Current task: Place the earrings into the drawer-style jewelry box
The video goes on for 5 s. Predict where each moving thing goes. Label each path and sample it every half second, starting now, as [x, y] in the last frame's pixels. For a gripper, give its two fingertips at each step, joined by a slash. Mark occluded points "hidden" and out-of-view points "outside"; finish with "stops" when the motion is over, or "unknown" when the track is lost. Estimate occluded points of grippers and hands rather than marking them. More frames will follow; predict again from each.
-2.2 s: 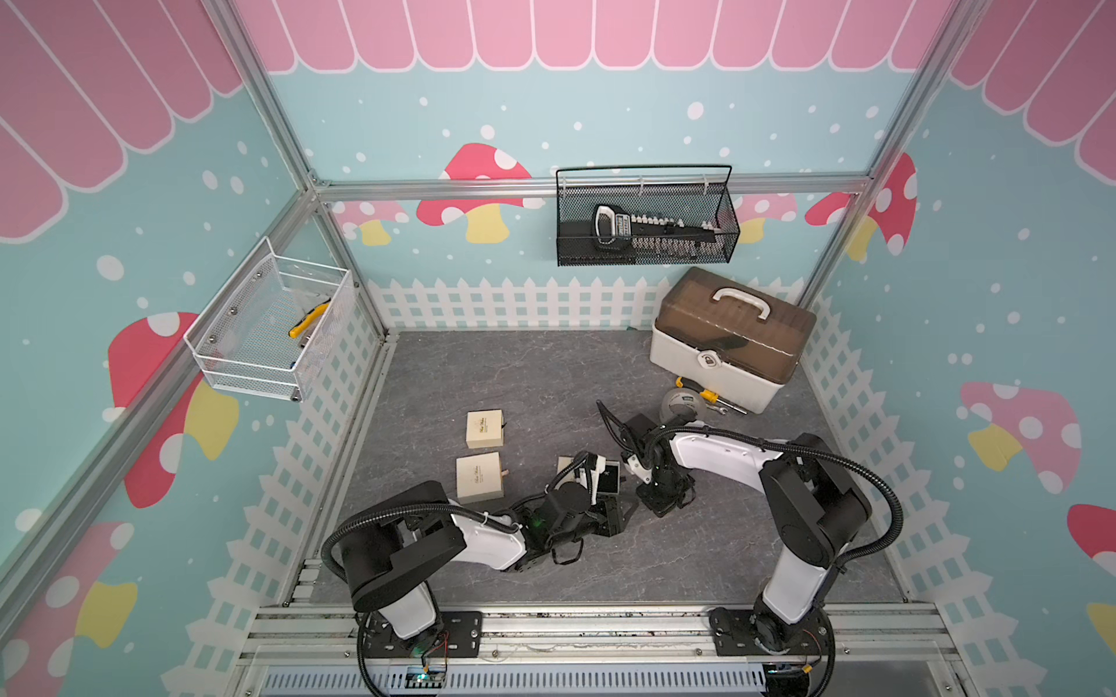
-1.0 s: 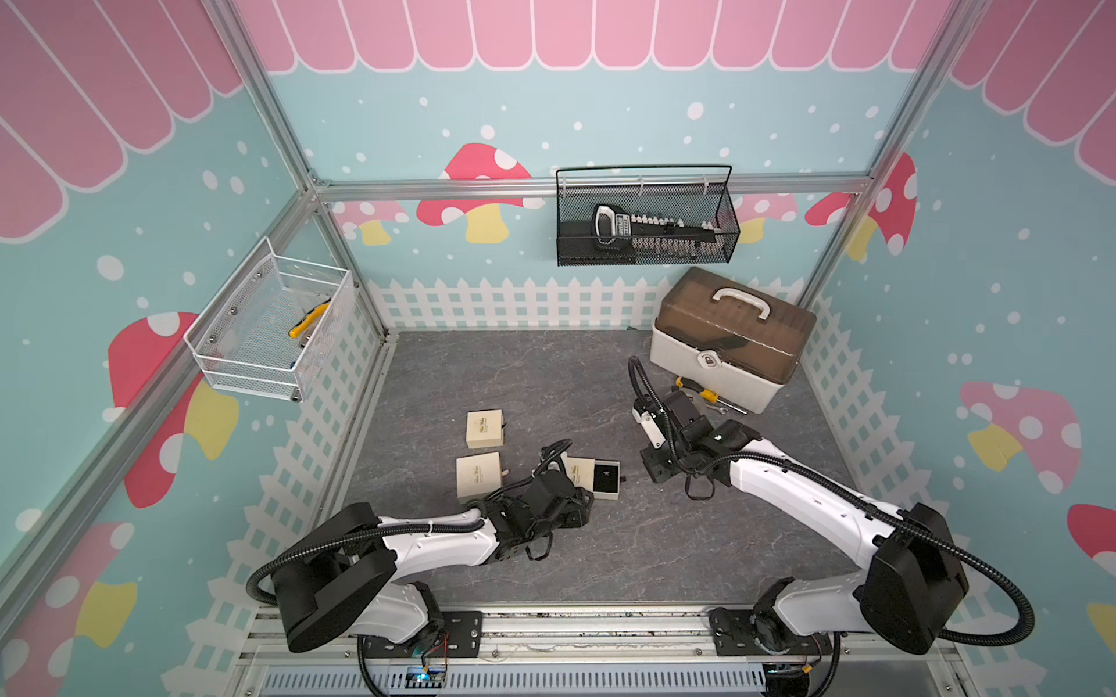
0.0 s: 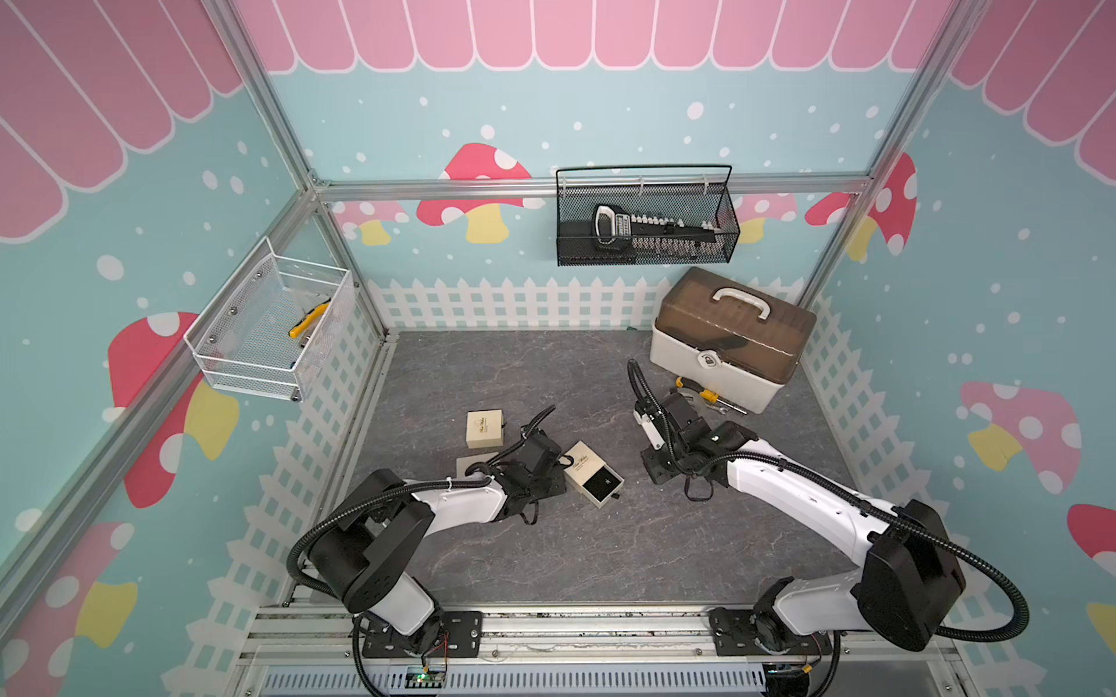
robot's left gripper: [550, 477]/[561, 474] [570, 458]/[580, 456] [561, 447]/[574, 445] [555, 469]/[570, 466] [581, 431]/[598, 431] [598, 442]/[615, 444] [606, 437]/[622, 439] [606, 435]/[622, 438] [604, 434]/[620, 437] [602, 432]/[618, 434] [587, 441]/[603, 442]
robot's right gripper: [654, 457]/[654, 457] [656, 455]/[656, 454] [643, 450]/[643, 450] [626, 444]/[626, 444] [647, 430]/[655, 428] [640, 427]/[651, 427] [639, 437]/[645, 437] stops

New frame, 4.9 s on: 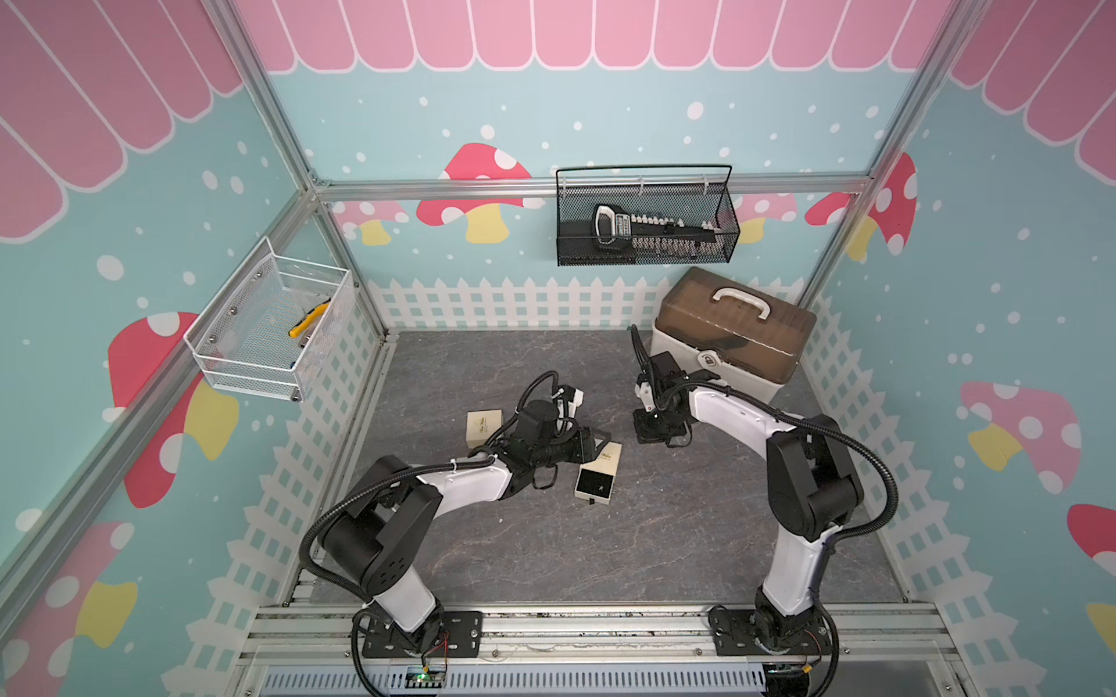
robot's left gripper: [594, 436]/[610, 437] [561, 473]/[577, 471] [563, 481]/[576, 477] [560, 482]/[573, 478] [559, 474]/[576, 473] [566, 485]/[584, 486] [564, 483]/[582, 483] [562, 481]/[579, 481] [557, 476]/[575, 477] [593, 472]/[611, 476] [602, 481]/[620, 487]
robot's right gripper: [643, 438]/[644, 438] [615, 457]/[615, 457] [602, 457]/[602, 457] [596, 463]/[596, 463] [590, 451]/[595, 446] [595, 479]/[601, 474] [591, 482]/[597, 478] [595, 483]/[595, 483] [596, 470]/[596, 470] [640, 487]/[641, 487] [636, 488]/[636, 488]

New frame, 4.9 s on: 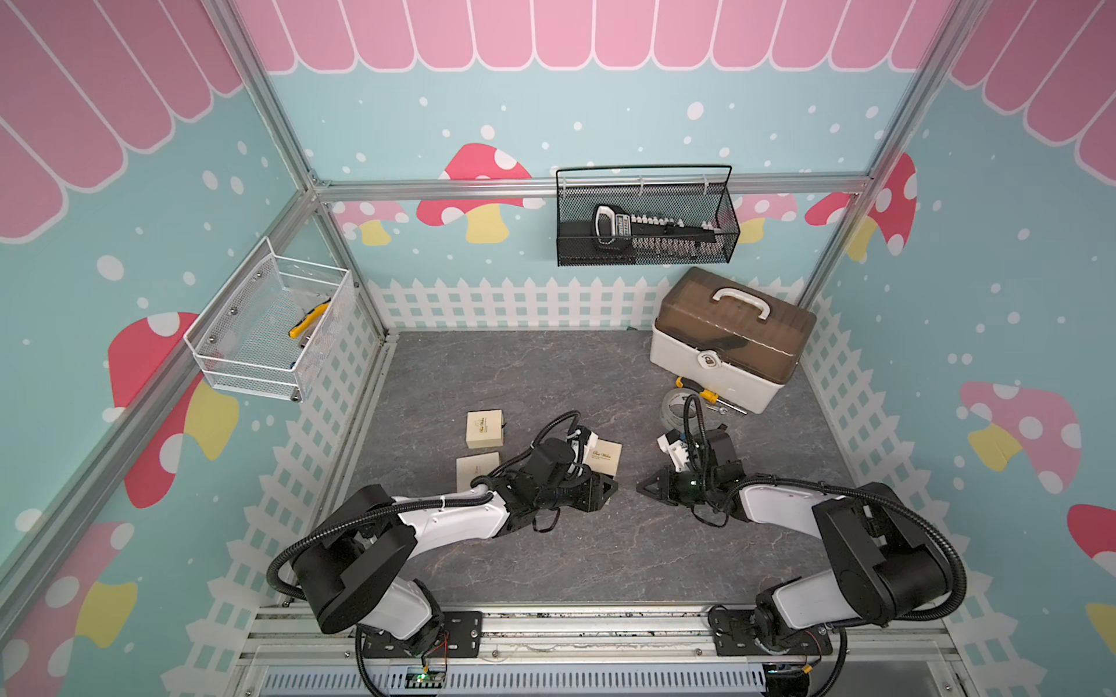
robot's left gripper: [599, 482]/[617, 487] [607, 483]/[625, 489] [608, 482]/[626, 488] [607, 482]/[625, 488] [607, 482]/[624, 488] [597, 476]/[615, 480] [580, 467]/[596, 468] [567, 482]/[581, 484] stops
robot's right gripper: [637, 488]/[638, 488] [633, 491]/[633, 491] [635, 492]/[635, 492] [637, 492]/[639, 493] [641, 493]/[642, 493] [651, 479]/[660, 478] [647, 429]/[653, 421] [641, 482]/[637, 474] [644, 491]/[640, 485] stops

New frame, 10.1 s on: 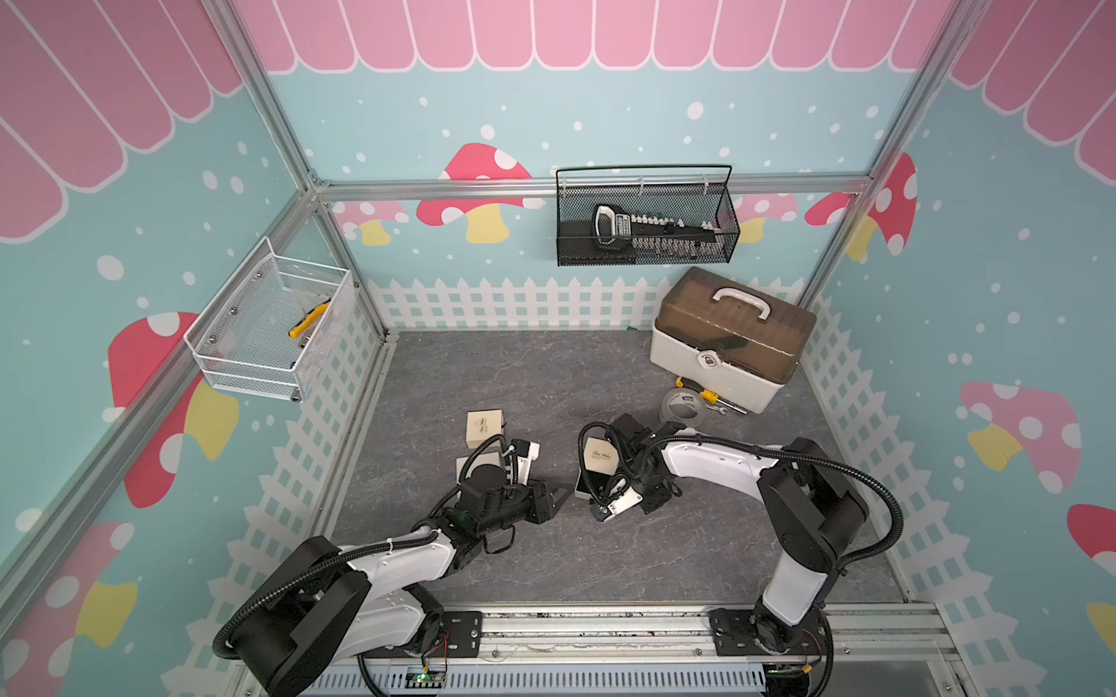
robot's right gripper: [634, 501]/[634, 501] [630, 502]/[630, 502] [625, 501]/[625, 501] [614, 477]/[614, 477] [599, 475]/[599, 475] stops

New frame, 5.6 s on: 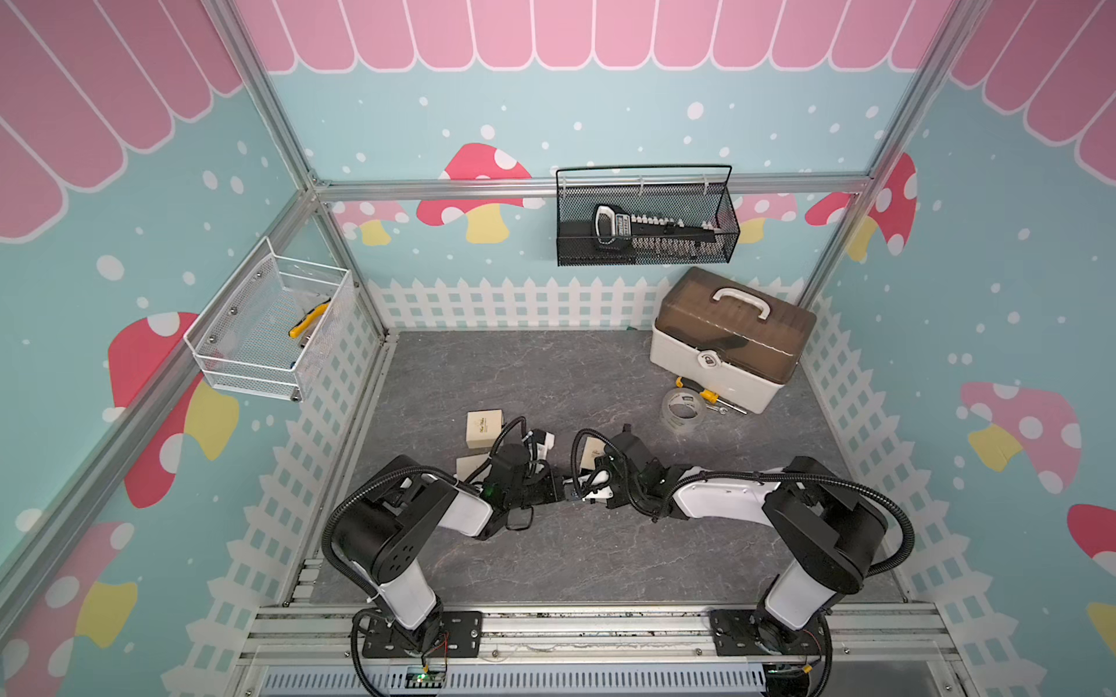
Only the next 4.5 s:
robot's left gripper: [576, 480]/[581, 479] [577, 480]/[581, 479] [577, 480]/[581, 480] [577, 480]/[581, 479] [576, 479]/[580, 478] [575, 479]/[579, 478] [576, 480]/[580, 479] [570, 474]/[578, 472] [567, 472]/[573, 471] [559, 465]/[566, 463]
robot's right gripper: [592, 475]/[592, 474] [593, 479]/[593, 479] [593, 480]/[593, 480] [590, 474]/[590, 474] [589, 474]/[589, 474] [588, 476]/[588, 476] [591, 480]/[591, 480] [588, 478]/[588, 478] [588, 476]/[588, 476] [589, 454]/[590, 448]

